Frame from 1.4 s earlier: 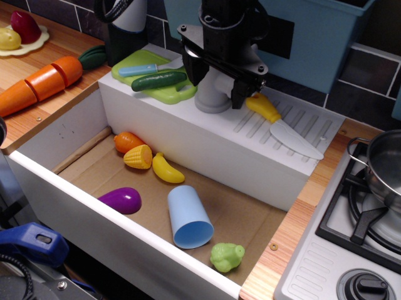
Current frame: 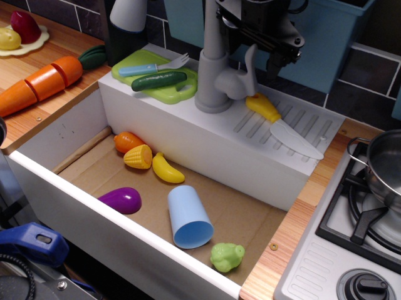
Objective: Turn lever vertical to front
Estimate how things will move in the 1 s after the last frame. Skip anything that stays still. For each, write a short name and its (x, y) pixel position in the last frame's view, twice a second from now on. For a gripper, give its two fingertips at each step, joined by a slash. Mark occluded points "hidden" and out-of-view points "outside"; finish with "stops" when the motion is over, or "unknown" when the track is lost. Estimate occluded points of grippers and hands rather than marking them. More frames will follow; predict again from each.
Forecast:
black robot gripper: (231, 54)/(270, 80) (237, 65)/(256, 76) (235, 71)/(247, 77)

